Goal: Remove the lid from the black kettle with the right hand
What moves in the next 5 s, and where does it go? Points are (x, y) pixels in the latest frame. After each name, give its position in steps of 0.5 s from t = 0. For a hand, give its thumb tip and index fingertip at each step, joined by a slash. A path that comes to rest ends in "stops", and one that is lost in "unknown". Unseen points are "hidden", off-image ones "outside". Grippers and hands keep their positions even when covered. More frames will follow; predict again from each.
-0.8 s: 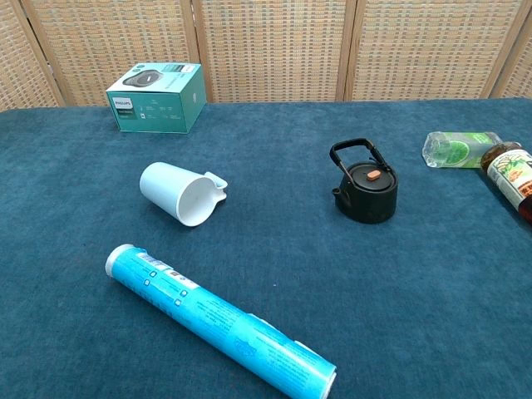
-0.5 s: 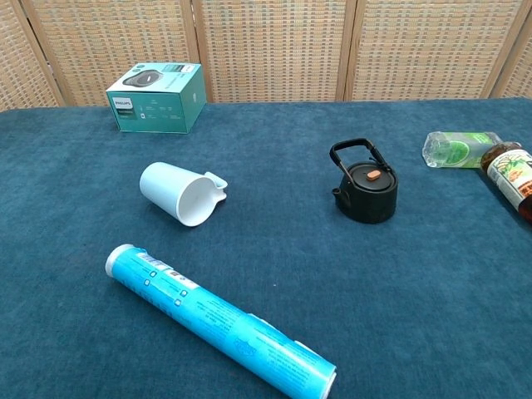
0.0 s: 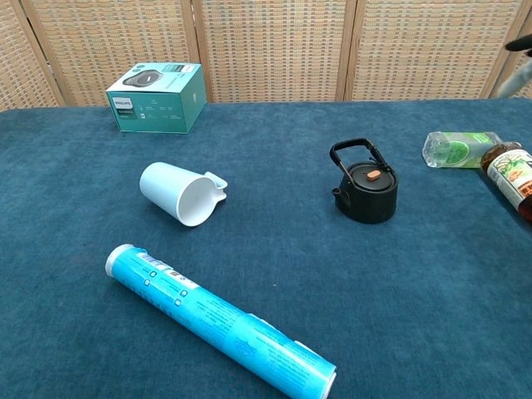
black kettle lid with orange knob: (372, 177) (372, 177) (372, 177) (372, 177) (372, 177) (372, 178) (371, 171) (409, 209) (435, 240) (440, 251) (440, 251)
five-fingered robot hand: (530, 115)/(498, 95) (417, 140)/(397, 125) (375, 161)/(363, 151) (376, 172)/(365, 163) (381, 179)/(369, 170) (380, 179)/(372, 172) (379, 169)/(371, 162) (419, 208)/(408, 201) (455, 243)/(422, 210) (473, 259)/(411, 189) outside

